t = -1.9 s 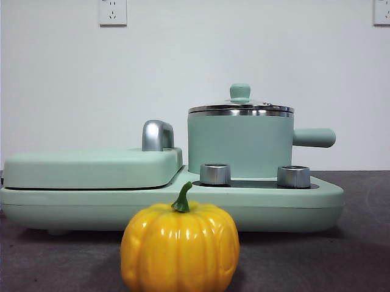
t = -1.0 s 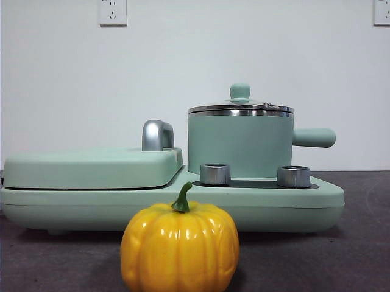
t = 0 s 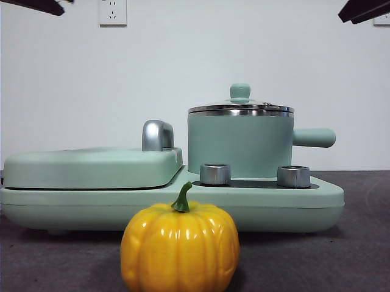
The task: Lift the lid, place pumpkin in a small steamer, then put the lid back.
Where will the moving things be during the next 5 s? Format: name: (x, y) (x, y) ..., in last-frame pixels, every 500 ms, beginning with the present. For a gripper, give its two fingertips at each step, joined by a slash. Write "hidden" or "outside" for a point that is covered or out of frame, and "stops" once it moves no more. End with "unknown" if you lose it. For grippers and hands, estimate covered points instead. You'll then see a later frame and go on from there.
glass lid with green knob: (241, 103) (241, 103) (241, 103) (241, 103) (241, 103) (240, 102) (238, 100) (225, 68) (180, 21) (116, 11) (100, 4)
left gripper: (73, 1)/(62, 12) (137, 1)/(120, 2) (200, 37)/(179, 48) (242, 70)/(220, 78) (257, 83)/(237, 90) (255, 90)/(241, 94) (252, 91)/(241, 94) (239, 55)/(227, 58) (200, 3)/(186, 6) outside outside
right gripper: (341, 18)/(353, 22) (341, 27)/(356, 26) (341, 27)/(356, 26) (341, 27)/(356, 26) (341, 27)/(356, 26) (341, 27)/(356, 26) (341, 27)/(356, 26) (341, 27)/(356, 26) (338, 28)/(355, 29) (304, 24)/(317, 35) (254, 74)/(263, 87)

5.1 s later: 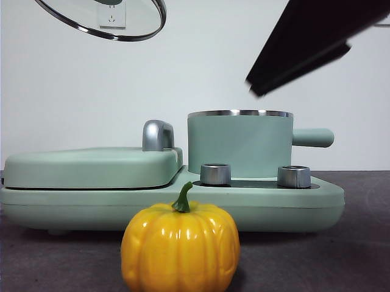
small orange pumpkin: (180, 246) (180, 246) (180, 246) (179, 246) (177, 247) (188, 189) (240, 65) (261, 38) (241, 91) (236, 132) hidden
right gripper: (248, 82)/(256, 94) (208, 163)/(218, 167) (194, 219)/(212, 209) (177, 254)/(201, 233) (166, 265)/(193, 240) (174, 185)/(212, 174) (220, 45)/(276, 61) (242, 22)/(290, 39) (224, 85)/(266, 89) (223, 128)/(260, 130) (221, 145)/(257, 146)

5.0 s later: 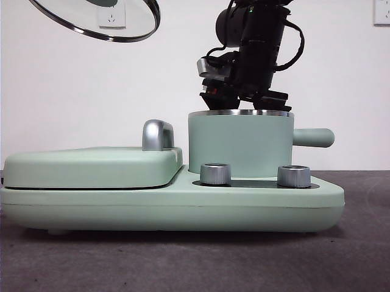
glass lid with green knob: (94, 4) (94, 4) (94, 4) (94, 4) (95, 4) (143, 20) (202, 51) (232, 81) (239, 98) (241, 101) (241, 102)
left gripper: outside outside outside outside outside (182, 10)/(166, 14) (217, 35)/(203, 39) (246, 68)/(233, 71) (253, 87)/(240, 90) (255, 93)/(242, 96) (255, 95)/(243, 97)
right gripper: (221, 145)/(257, 146) (217, 146)/(254, 147) (214, 146)/(258, 147) (215, 73)/(254, 81) (259, 23)/(302, 39) outside outside outside outside outside outside

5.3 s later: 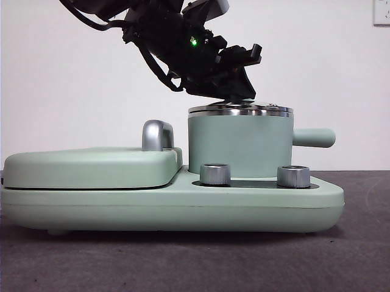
left gripper: (255, 96)/(242, 97) (247, 85)/(218, 90) (183, 37)/(152, 55) (104, 19)/(77, 38) (70, 31)/(60, 38) (63, 27)/(59, 32) (55, 20)/(50, 25) outside outside outside outside
right gripper: outside outside (350, 6)/(377, 13) (305, 28)/(341, 44) (315, 33)/(327, 38) (317, 28)/(322, 32) (317, 28)/(322, 32) (317, 28)/(322, 32) (315, 26)/(321, 30) (312, 22)/(318, 27) (311, 21)/(317, 26)

